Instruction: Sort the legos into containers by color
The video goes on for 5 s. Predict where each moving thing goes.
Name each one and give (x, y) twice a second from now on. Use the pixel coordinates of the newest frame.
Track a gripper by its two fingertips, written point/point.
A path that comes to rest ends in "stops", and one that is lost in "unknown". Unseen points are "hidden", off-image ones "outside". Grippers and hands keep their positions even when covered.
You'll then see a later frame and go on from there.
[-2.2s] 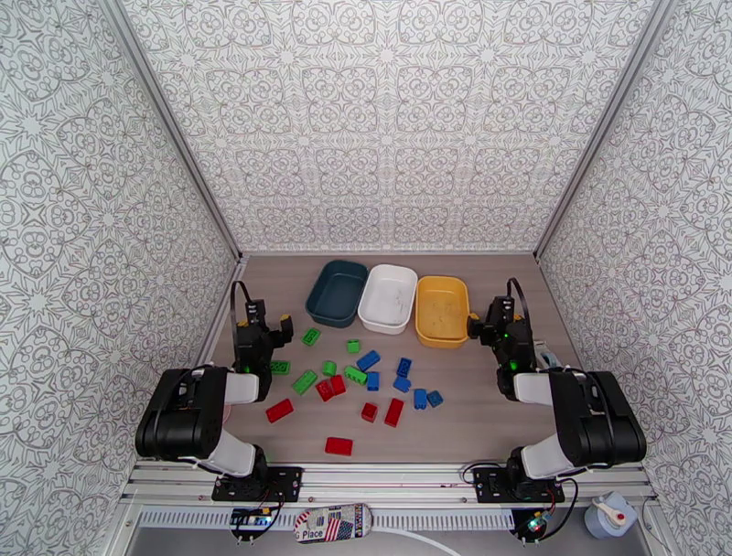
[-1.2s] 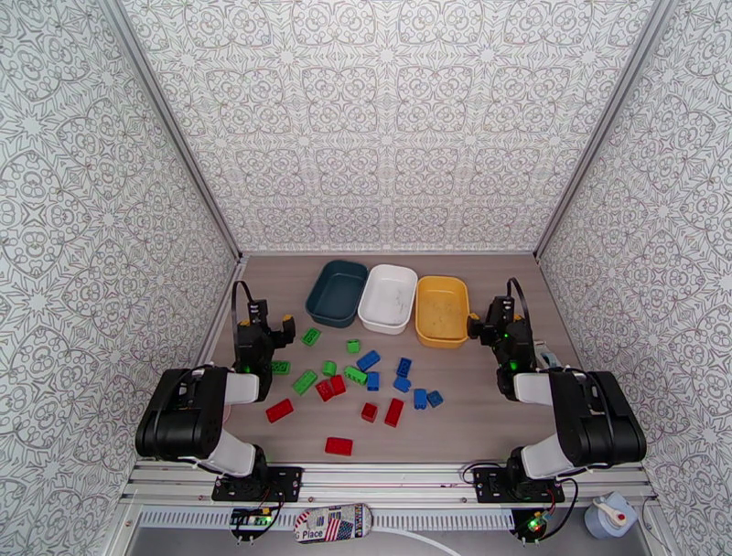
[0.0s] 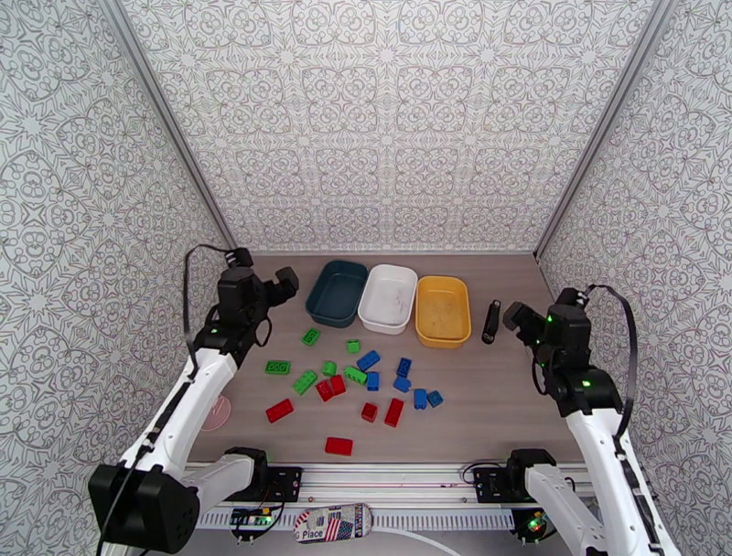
small blue square brick: (435, 398) (435, 398) hidden hidden hidden hidden hidden (430, 382) (450, 344) (454, 325) (450, 323)
blue rectangular brick: (420, 399) (420, 399) (420, 399) (420, 399) (416, 393) (412, 387) (406, 382) (400, 376) stops
small blue brick: (401, 384) (401, 384) (401, 384) (401, 384) (400, 383) (396, 381) (390, 378) (384, 376) stops
left gripper: (245, 259)/(287, 275) (285, 288)/(325, 299) (323, 329)/(358, 336) (344, 351)/(375, 356) (338, 348)/(369, 352) (336, 348)/(366, 352) (335, 348)/(365, 352) (335, 345)/(366, 350) (353, 319)/(385, 323) (347, 308)/(380, 312) (330, 319)/(363, 323)
right gripper: (511, 319)/(551, 326) (455, 340)/(485, 350) (443, 383)/(473, 389) (435, 409)/(463, 413) (431, 404)/(456, 406) (426, 398)/(448, 398) (422, 390)/(441, 391) (422, 379)/(438, 381) (443, 341)/(458, 346) (449, 312)/(470, 321) (448, 320)/(474, 332)

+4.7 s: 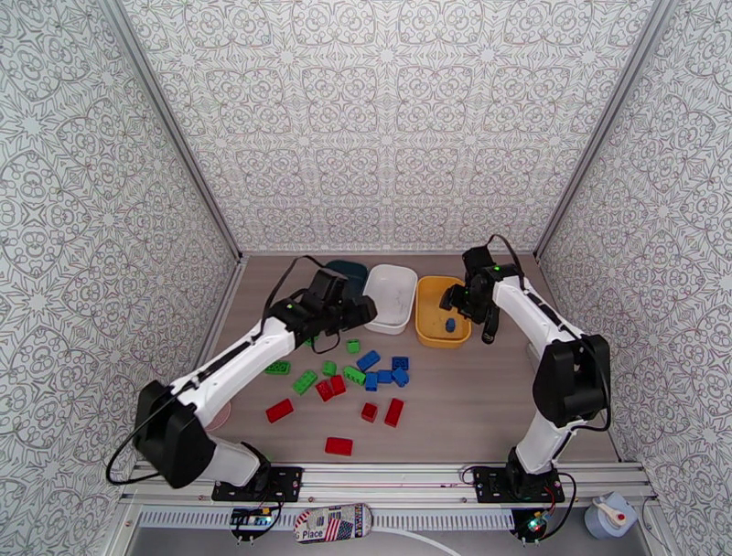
blue rectangular brick: (400, 376) (400, 376) (400, 376) (400, 376) (400, 376) (400, 376) (404, 368) (413, 349) (421, 329) (427, 317) hidden
left gripper: (336, 310)/(369, 315) (326, 325)/(358, 329) (318, 335)/(350, 340) (312, 342)/(344, 348) (307, 348)/(338, 356) (307, 352)/(337, 360) (317, 346)/(348, 351) (339, 327)/(370, 329) (360, 308)/(392, 307) (360, 305)/(392, 305) (328, 328)/(360, 331)
right gripper: (446, 305)/(471, 317) (449, 330)/(475, 341) (438, 348)/(465, 356) (418, 363)/(444, 365) (398, 377)/(423, 374) (391, 382)/(412, 376) (398, 370)/(416, 365) (413, 341)/(433, 341) (427, 313)/(451, 317) (426, 309)/(451, 314) (400, 339)/(427, 340)

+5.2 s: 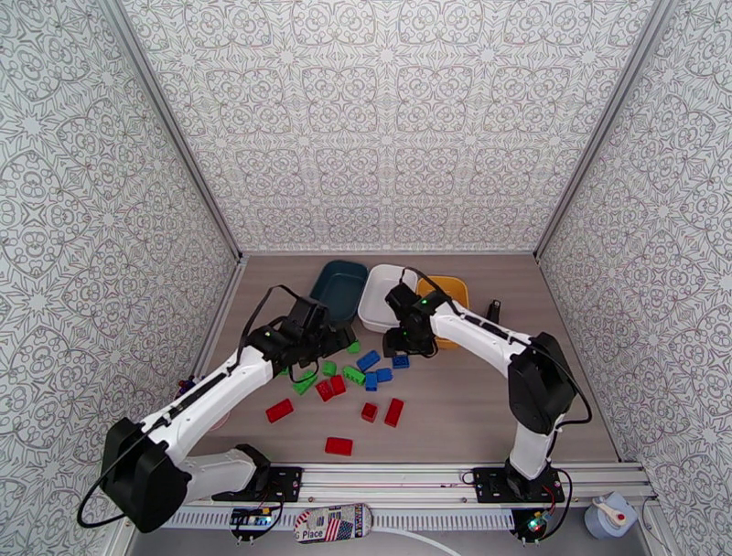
dark blue rectangular brick: (400, 362) (400, 362) (401, 361) (401, 360) (406, 347) (416, 330) (427, 312) hidden (427, 312) (427, 312) hidden
left gripper: (316, 337)/(348, 342) (316, 343)/(347, 349) (318, 342)/(349, 348) (322, 339)/(353, 343) (328, 325)/(360, 330) (337, 318)/(370, 322) (347, 311)/(380, 315) (310, 328)/(342, 332) (296, 342)/(327, 349) (293, 348)/(324, 355) (302, 343)/(333, 350)
right gripper: (390, 351)/(417, 350) (388, 358)/(414, 356) (389, 360)/(413, 358) (391, 358)/(412, 357) (396, 344)/(416, 343) (411, 326)/(435, 330) (427, 308)/(453, 317) (383, 348)/(410, 347) (359, 380)/(386, 376) (361, 387)/(385, 383) (371, 374)/(388, 373)

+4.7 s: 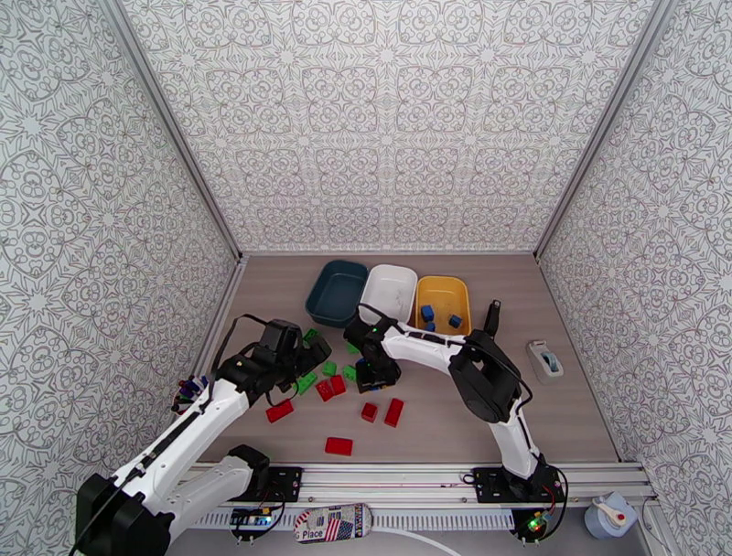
small blue brick: hidden hidden (384, 374) (384, 374) (384, 374) (384, 374) (384, 374) (385, 374) (388, 373) (407, 350) (438, 313)
blue rectangular brick: (373, 381) (384, 362) (409, 339) (445, 326) (454, 332) (453, 332) hidden hidden hidden (453, 332) (453, 332)
left gripper: (293, 348)/(324, 355) (309, 340)/(339, 346) (332, 323)/(364, 328) (353, 306)/(385, 308) (340, 314)/(372, 318) (316, 332)/(347, 337) (302, 344)/(333, 350) (300, 348)/(331, 355) (302, 346)/(332, 353) (327, 335)/(358, 340) (369, 306)/(401, 305)
right gripper: (365, 386)/(382, 383) (376, 366)/(393, 365) (401, 340)/(418, 342) (430, 317)/(450, 323) (422, 320)/(449, 327) (398, 343)/(425, 343) (378, 366)/(404, 361) (376, 373)/(400, 369) (379, 374)/(398, 370) (399, 349)/(416, 348) (429, 310)/(447, 313)

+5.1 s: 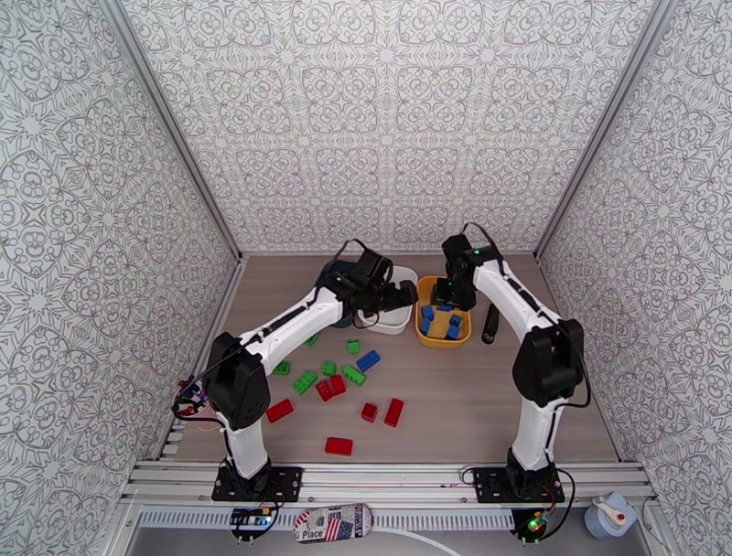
small blue brick: (445, 305) (443, 316) (441, 323) hidden hidden hidden (441, 323) (441, 323) (441, 323) hidden (441, 323)
long blue brick: (368, 360) (368, 360) (368, 360) (368, 360) (368, 360) (368, 362) (375, 363) (416, 321) (443, 313) (453, 309) (455, 308)
left gripper: (379, 300)/(411, 297) (341, 316)/(373, 316) (318, 332)/(349, 333) (337, 344)/(366, 347) (355, 355)/(379, 361) (361, 359)/(377, 365) (367, 359)/(383, 365) (406, 316)/(422, 321) (409, 301)/(435, 298) (360, 316)/(393, 315) (311, 338)/(346, 341)
right gripper: (436, 302)/(454, 305) (409, 316)/(433, 316) (391, 338)/(418, 335) (408, 355)/(435, 355) (425, 363)/(452, 368) (427, 365)/(454, 371) (435, 354)/(461, 364) (443, 335)/(470, 348) (443, 344)/(472, 357) (424, 360)/(451, 372) (399, 383)/(426, 393)

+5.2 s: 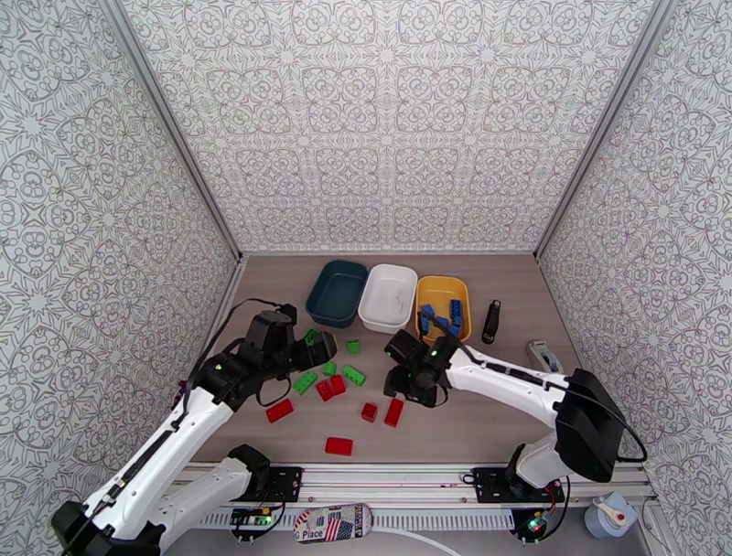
long red brick: (393, 412) (393, 412) (396, 414) (404, 363) (390, 296) (376, 301) stops
small red brick: (369, 412) (369, 412) (369, 412) (369, 412) (369, 412) (369, 412) (369, 412) (369, 412) (368, 398) (365, 373) (362, 347)
left gripper: (295, 347)/(329, 351) (289, 366)/(322, 371) (291, 371)/(324, 376) (324, 340)/(355, 345) (331, 313)/(363, 319) (335, 336)/(365, 341) (352, 372)/(381, 378) (360, 400)/(386, 406) (357, 395)/(380, 399) (355, 371)/(374, 371) (353, 347)/(369, 344)
right gripper: (390, 392)/(416, 400) (384, 404)/(409, 413) (387, 409)/(405, 413) (397, 356)/(413, 361) (384, 290)/(399, 297) (388, 288)/(409, 299) (413, 339)/(438, 350) (430, 386)/(457, 398) (422, 384)/(449, 396) (407, 364)/(432, 377) (391, 344)/(415, 358)

